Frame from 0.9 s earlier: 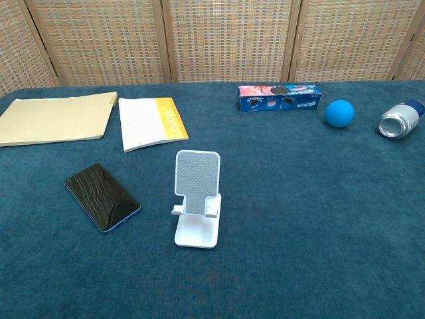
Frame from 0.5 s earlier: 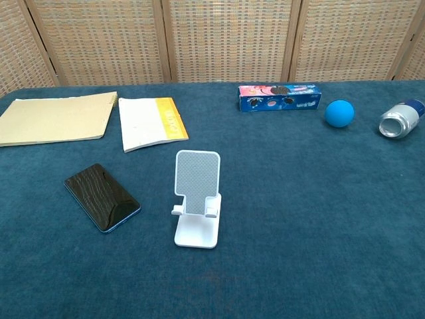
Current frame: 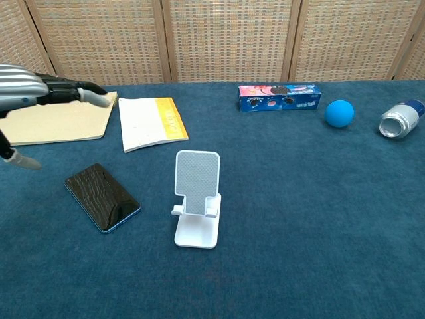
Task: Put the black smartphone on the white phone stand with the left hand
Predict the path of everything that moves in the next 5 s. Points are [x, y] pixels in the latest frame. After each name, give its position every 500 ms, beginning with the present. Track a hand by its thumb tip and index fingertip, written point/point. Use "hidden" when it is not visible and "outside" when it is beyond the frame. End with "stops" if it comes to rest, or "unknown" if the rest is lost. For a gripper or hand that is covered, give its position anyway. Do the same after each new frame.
black smartphone: [102, 197] [102, 197] [102, 197] [101, 198] [97, 199] [91, 189] [94, 149] [145, 103] [187, 101] [193, 120] [194, 140]
silver five-fingered robot hand: [39, 167]/[108, 104] [56, 200]/[120, 166] [67, 208]/[127, 179] [74, 214]/[130, 188] [76, 216]/[125, 192] [74, 206]/[120, 182] [77, 167]/[124, 142] [122, 116]/[175, 103] [161, 114]/[216, 116] [166, 132]/[223, 147] [169, 157]/[225, 169]

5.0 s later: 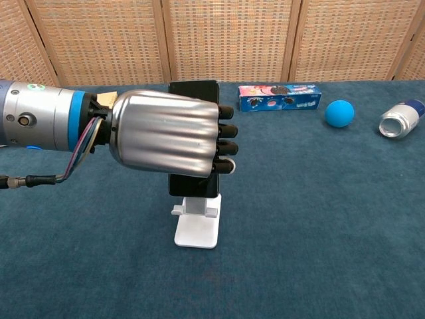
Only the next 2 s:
black smartphone: [194, 140] [194, 150] [194, 159] stops
silver five-fingered robot hand: [169, 157]/[225, 169] [169, 169]/[224, 179] [161, 181]/[244, 197] [131, 130]/[241, 124] [0, 43]/[31, 21]

